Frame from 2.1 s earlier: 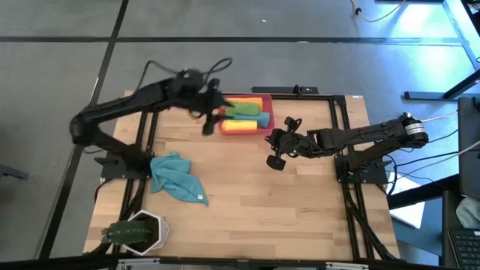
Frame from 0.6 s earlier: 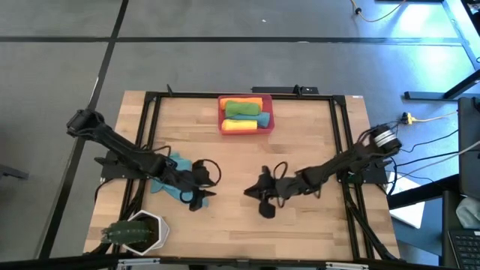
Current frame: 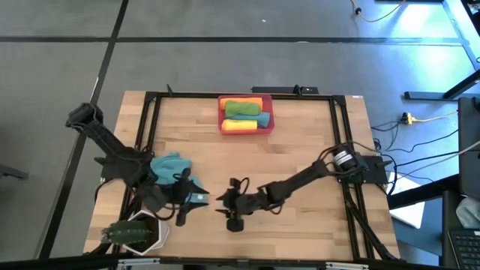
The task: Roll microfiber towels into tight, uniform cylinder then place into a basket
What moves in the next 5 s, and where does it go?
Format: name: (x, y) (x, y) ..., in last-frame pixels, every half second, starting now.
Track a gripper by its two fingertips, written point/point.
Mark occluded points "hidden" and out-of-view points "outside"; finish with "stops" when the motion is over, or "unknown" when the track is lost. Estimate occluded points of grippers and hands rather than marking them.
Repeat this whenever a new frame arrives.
teal microfiber towel with white tag: (177, 179) (177, 179) (179, 180) (188, 184) (202, 188) (208, 187) stops
robot's left gripper: (209, 194)/(209, 204) (204, 198)/(203, 208) (204, 196)/(204, 205) (208, 191)/(208, 200) (208, 200)/(207, 210) (202, 202)/(202, 211) (189, 196)/(189, 204) (189, 188)/(190, 196) (188, 187)/(188, 195) (188, 188)/(187, 196) (193, 187)/(193, 195)
robot's right gripper: (216, 211)/(217, 201) (206, 208)/(207, 198) (206, 205)/(207, 200) (216, 204)/(216, 203) (235, 193)/(235, 193) (240, 189)/(240, 189) stops

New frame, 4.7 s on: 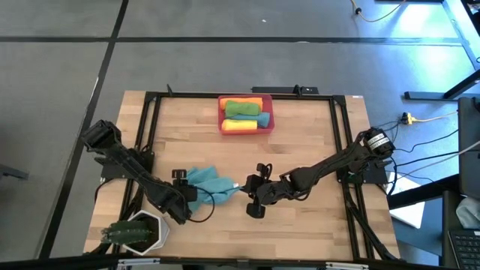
teal microfiber towel with white tag: (208, 187) (209, 187) (209, 187) (209, 187) (209, 187) (211, 187) (218, 190) (236, 196) (235, 204) stops
robot's left gripper: (189, 187)/(188, 195) (194, 185)/(194, 193) (191, 185)/(191, 193) (189, 188)/(189, 189) (199, 186)/(199, 186) (206, 189)/(206, 189) (211, 190)/(211, 190) (216, 188)/(216, 188) (196, 189)/(196, 189) (190, 197)/(190, 197) (189, 183)/(189, 183)
robot's right gripper: (241, 191)/(241, 190) (241, 191)/(241, 190) (241, 191)/(241, 190) (241, 191)/(241, 190) (241, 191)/(241, 190) (243, 192)/(243, 191) (244, 190)/(244, 190) (260, 191)/(260, 191) (278, 202)/(278, 201) (280, 210)/(280, 209) (282, 190)/(282, 189)

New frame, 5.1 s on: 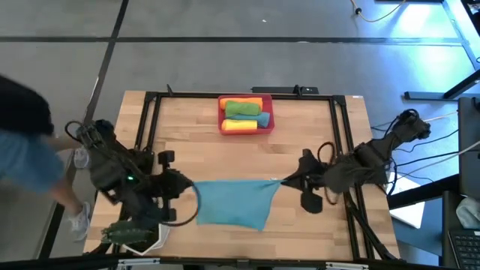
robot's left gripper: (190, 182)/(190, 182) (196, 165)/(196, 165) (199, 170)/(199, 170) (198, 191)/(198, 191) (202, 206)/(202, 206) (211, 180)/(211, 180) (204, 157)/(204, 157) (199, 185)/(199, 185) (199, 209)/(199, 209) (199, 216)/(198, 218) (207, 212)/(206, 216)
robot's right gripper: (282, 185)/(282, 185) (280, 170)/(280, 170) (275, 175)/(276, 174) (271, 200)/(271, 199) (270, 212)/(270, 211) (278, 181)/(278, 180) (277, 164)/(277, 164) (269, 194)/(269, 194) (269, 219)/(269, 219) (268, 234)/(267, 226) (263, 209)/(264, 200)

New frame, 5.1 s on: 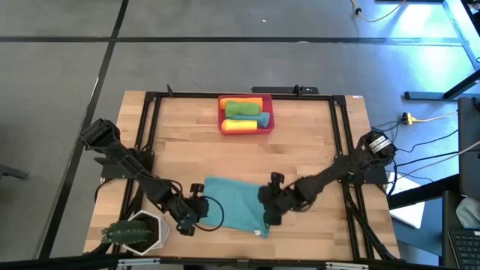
teal microfiber towel with white tag: (236, 205) (236, 205) (239, 200) (242, 191) (242, 188) (242, 188) (242, 188) (242, 188) (246, 192) stops
robot's left gripper: (208, 211)/(207, 215) (213, 215)/(213, 219) (214, 203)/(214, 207) (219, 176)/(218, 180) (243, 203)/(243, 208) (246, 208)/(246, 213) (246, 209)/(245, 213) (243, 214)/(243, 218) (240, 209)/(240, 213) (236, 204)/(235, 209) (227, 194)/(228, 196)
robot's right gripper: (261, 203)/(263, 195) (260, 191)/(260, 191) (278, 195)/(278, 195) (275, 227)/(275, 226) (259, 194)/(260, 193) (247, 174)/(247, 173) (248, 142)/(249, 142) (257, 176)/(257, 175) (271, 200)/(271, 200) (264, 211)/(264, 211) (266, 197)/(266, 197)

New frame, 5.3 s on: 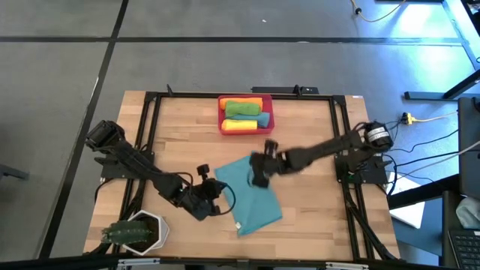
teal microfiber towel with white tag: (248, 195) (248, 195) (248, 195) (249, 193) (253, 184) (256, 181) stops
robot's left gripper: (227, 185)/(227, 185) (222, 185)/(222, 186) (241, 206)/(241, 206) (241, 209)/(241, 209) (239, 210)/(239, 210) (237, 210)/(237, 211) (226, 204)/(226, 204) (228, 199)/(228, 200) stops
robot's right gripper: (254, 162)/(254, 162) (251, 138)/(251, 137) (251, 163)/(251, 163) (252, 163)/(253, 163) (268, 157)/(268, 157) (264, 162)/(265, 162) (261, 194)/(261, 193) (254, 191)/(256, 187) (250, 193)/(251, 189) stops

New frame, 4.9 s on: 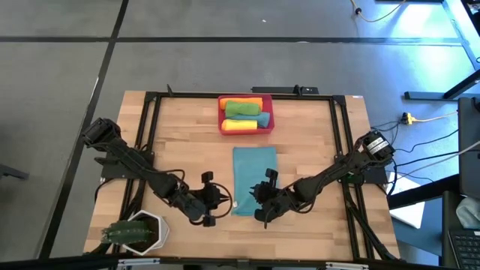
robot's left gripper: (229, 198)/(229, 199) (229, 196)/(229, 196) (229, 196)/(229, 196) (230, 196)/(230, 201) (211, 184)/(212, 189) (206, 182)/(207, 187) (208, 183)/(209, 188) (223, 197)/(223, 203) (237, 205)/(236, 213) stops
robot's right gripper: (250, 193)/(251, 189) (250, 193)/(251, 189) (252, 195)/(253, 191) (250, 191)/(251, 187) (245, 132)/(246, 129) (249, 109)/(250, 107) (254, 126)/(254, 123) (270, 185)/(269, 181) (281, 217)/(278, 207) (284, 214)/(280, 202) (280, 218)/(278, 206)

